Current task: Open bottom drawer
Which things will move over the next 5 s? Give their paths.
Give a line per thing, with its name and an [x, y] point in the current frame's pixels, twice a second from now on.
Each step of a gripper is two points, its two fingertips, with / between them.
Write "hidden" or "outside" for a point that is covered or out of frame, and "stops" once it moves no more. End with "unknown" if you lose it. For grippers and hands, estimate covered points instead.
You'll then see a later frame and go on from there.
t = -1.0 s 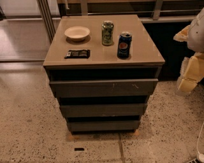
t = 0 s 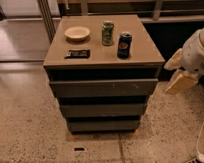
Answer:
robot gripper with yellow fingers: [165, 67]/[166, 91] [149, 96]/[149, 103] [140, 104]/[140, 109] [139, 108]/[139, 112] [133, 119]/[133, 122] [125, 126]/[125, 130] [121, 135]/[121, 138] [121, 136]/[121, 139] [121, 141]/[121, 144] [119, 142]/[120, 146] [119, 143]/[120, 147]

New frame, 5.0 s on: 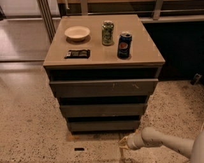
robot gripper with yellow fingers: [119, 143]/[120, 147] [119, 138]/[119, 147] [120, 126]/[119, 149] [119, 120]/[119, 146] [118, 117]/[118, 144] [117, 117]/[117, 142] [117, 117]/[116, 140] [116, 118]/[116, 140] [116, 119]/[116, 141] [117, 120]/[117, 144] [118, 122]/[118, 146]

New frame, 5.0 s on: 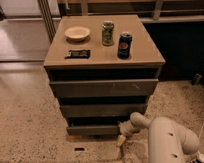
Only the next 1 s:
dark grey bottom drawer: [104, 127] [104, 129] [104, 131]
robot gripper with yellow fingers: [118, 122]/[118, 146] [118, 124]/[119, 147] [119, 128]/[121, 151]

